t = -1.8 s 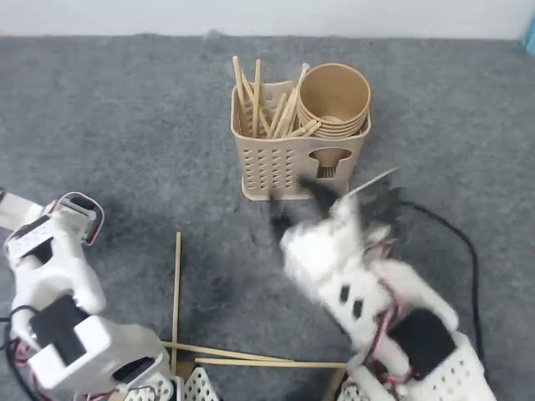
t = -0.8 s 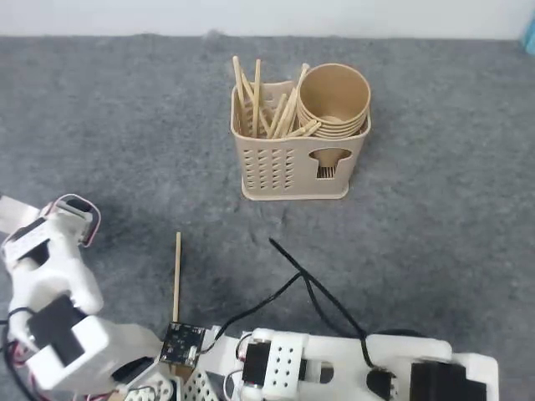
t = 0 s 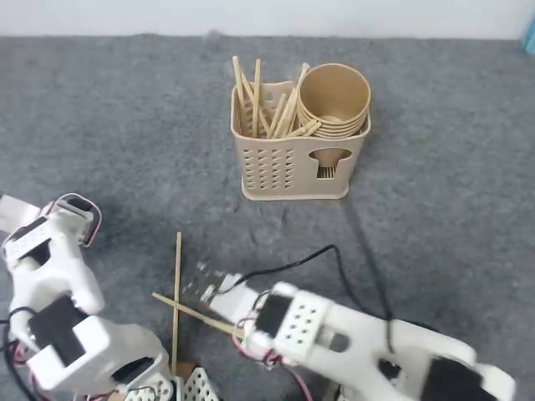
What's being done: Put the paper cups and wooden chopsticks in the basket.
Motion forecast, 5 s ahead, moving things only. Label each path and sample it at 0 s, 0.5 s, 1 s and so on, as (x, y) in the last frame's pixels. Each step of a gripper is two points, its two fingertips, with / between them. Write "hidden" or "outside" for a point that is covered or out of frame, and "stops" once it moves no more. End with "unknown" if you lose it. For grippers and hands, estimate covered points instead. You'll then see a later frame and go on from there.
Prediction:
wooden chopstick: (273, 348) (271, 296) (280, 233) (315, 166) (292, 89) (289, 98) (288, 107) (286, 111) stops
right gripper: (255, 343)/(258, 337) (257, 290)/(265, 283) (269, 226)/(280, 221) (303, 156)/(315, 153) (282, 77)/(293, 74) (267, 60)/(298, 50) (250, 157)/(283, 144) (231, 279)/(260, 263) (226, 335)/(243, 314) (227, 343)/(239, 327) (233, 338)/(237, 331)

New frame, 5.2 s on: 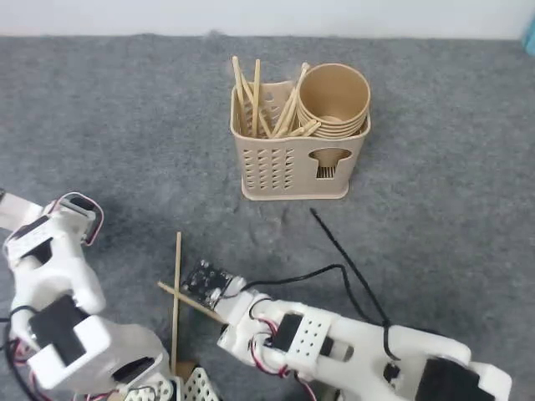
wooden chopstick: (229, 323) (227, 302) (263, 169) (265, 128) (267, 88) (269, 67) (268, 112) stops
left gripper: (60, 236)/(77, 226) (60, 236)/(77, 226) (60, 236)/(77, 226) (61, 235)/(77, 225) (61, 235)/(78, 225) (62, 235)/(79, 225) (62, 235)/(79, 225) (70, 235)/(87, 225) (99, 234)/(119, 222) (125, 226)/(146, 218) (146, 227)/(165, 222)
right gripper: (232, 329)/(236, 322) (222, 307)/(230, 300) (257, 175)/(270, 170) (259, 127)/(271, 122) (260, 79)/(271, 75) (265, 42)/(281, 38) (298, 75)/(328, 67) (369, 186)/(376, 182) (413, 237)/(420, 236) (410, 253)/(417, 250) (407, 266)/(414, 263)

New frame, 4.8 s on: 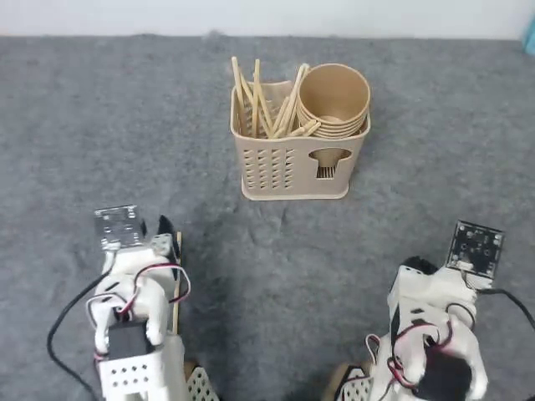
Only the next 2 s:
left gripper: (141, 221)/(162, 216) (153, 235)/(169, 231) (164, 248)/(176, 246) (169, 253)/(179, 252) (169, 253)/(179, 252)
right gripper: (408, 262)/(415, 259) (404, 271)/(412, 269) (401, 280)/(408, 278) stops

